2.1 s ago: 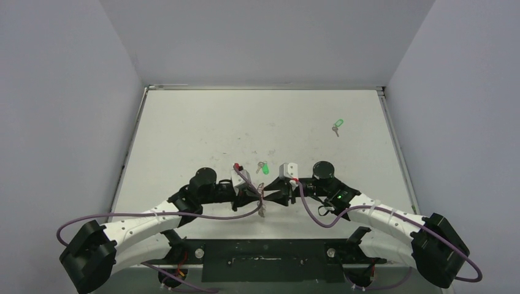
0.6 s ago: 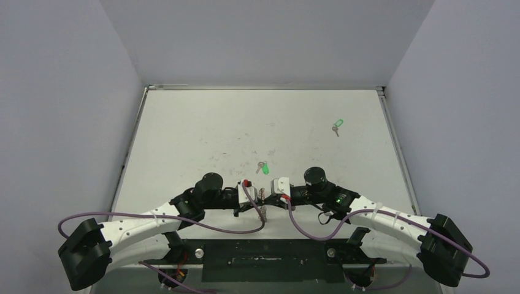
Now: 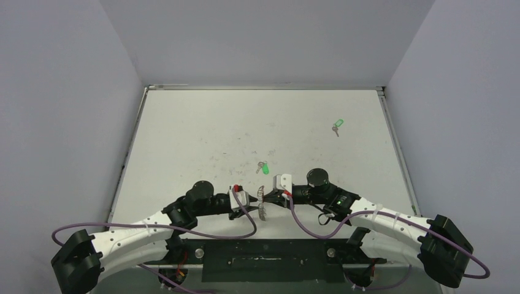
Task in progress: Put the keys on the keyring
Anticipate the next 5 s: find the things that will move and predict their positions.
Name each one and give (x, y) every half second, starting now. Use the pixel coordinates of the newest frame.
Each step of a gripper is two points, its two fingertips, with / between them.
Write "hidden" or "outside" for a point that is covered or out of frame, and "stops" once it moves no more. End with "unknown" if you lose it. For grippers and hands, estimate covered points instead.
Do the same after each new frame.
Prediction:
large metal keyring: (262, 203) (262, 202) (258, 201) (254, 199) (250, 199) stops
robot's left gripper: (259, 201)/(260, 206) (261, 198)/(262, 200) (263, 199)/(263, 199) (259, 195)/(259, 195) (250, 196)/(250, 196) stops
robot's right gripper: (263, 199)/(263, 199) (262, 199)/(262, 199) (262, 198)/(262, 198) (261, 205)/(264, 182) (275, 150)/(293, 137) (319, 122)/(341, 128) (328, 128)/(344, 130) (336, 125)/(349, 128) (334, 122)/(339, 123) (330, 136)/(331, 136) (294, 166)/(298, 166)

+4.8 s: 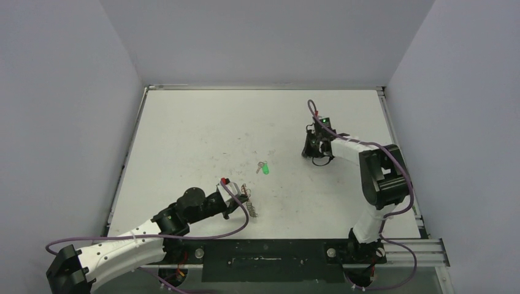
robot's right gripper: (303, 155)/(304, 155) (297, 171)/(307, 171) (305, 181)/(314, 183) (300, 171)/(309, 175) (296, 163)/(305, 166) (300, 173)/(309, 172) (300, 170)/(308, 168) (300, 170)/(305, 169) stops

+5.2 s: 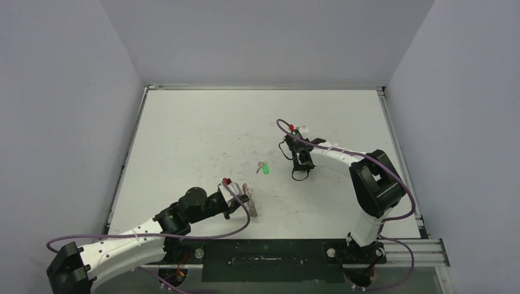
key with green tag: (301, 168) (301, 168) hidden (290, 166) (278, 177) (265, 194) (258, 199) stops
robot's right gripper: (301, 168)/(304, 167) (305, 166)/(305, 166) (304, 154)/(304, 154) (290, 163)/(290, 163) (279, 174)/(279, 174) (263, 192)/(263, 192) (256, 196)/(256, 196) (252, 197)/(252, 197) (253, 193)/(253, 193) stops

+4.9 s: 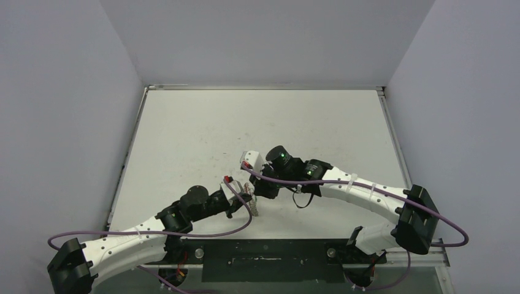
large metal keyring: (251, 200) (252, 200) (254, 203) (255, 208) (257, 208) (257, 208) (262, 206) stops
key with green tag: (253, 200) (254, 202) (256, 206) (258, 210) (258, 210) (259, 209) (264, 205) stops
robot's left gripper: (253, 197)/(253, 197) (253, 197)/(253, 197) (254, 199)/(254, 199) (256, 205)/(256, 205) (257, 206)/(257, 206) (258, 206)/(258, 206) (252, 195)/(255, 202) (255, 198)/(257, 203) (259, 199)/(260, 201) stops
robot's right gripper: (254, 194)/(255, 193) (257, 197)/(264, 179) (263, 202)/(267, 182) (258, 209)/(257, 198) (256, 206)/(256, 201) (256, 205)/(256, 205) (260, 198)/(260, 198) stops

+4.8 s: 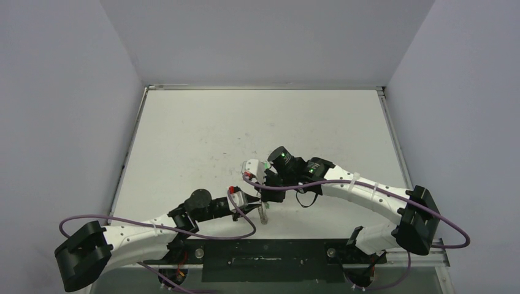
robot's right gripper: (262, 200)/(262, 200) (260, 201)/(260, 201) (261, 202)/(261, 202) (259, 200)/(259, 200) (260, 201)/(260, 200) (262, 192)/(264, 180) (265, 203)/(264, 193) (260, 205)/(259, 198) (260, 203)/(260, 203) (264, 199)/(264, 199) (266, 194)/(266, 194)

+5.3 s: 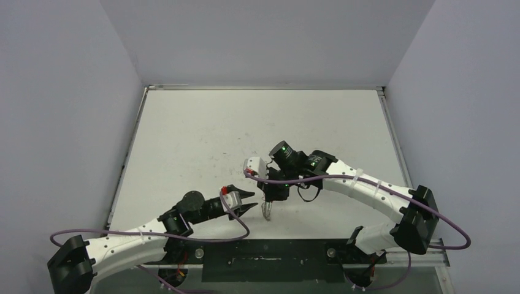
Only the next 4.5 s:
robot's right gripper: (266, 199)/(266, 199) (263, 202)/(263, 202) (264, 203)/(264, 203) (263, 203)/(263, 200) (267, 196)/(268, 187) (266, 201)/(266, 194) (264, 197)/(264, 196) (266, 199)/(266, 199) (266, 202)/(265, 196) (261, 203)/(261, 200)

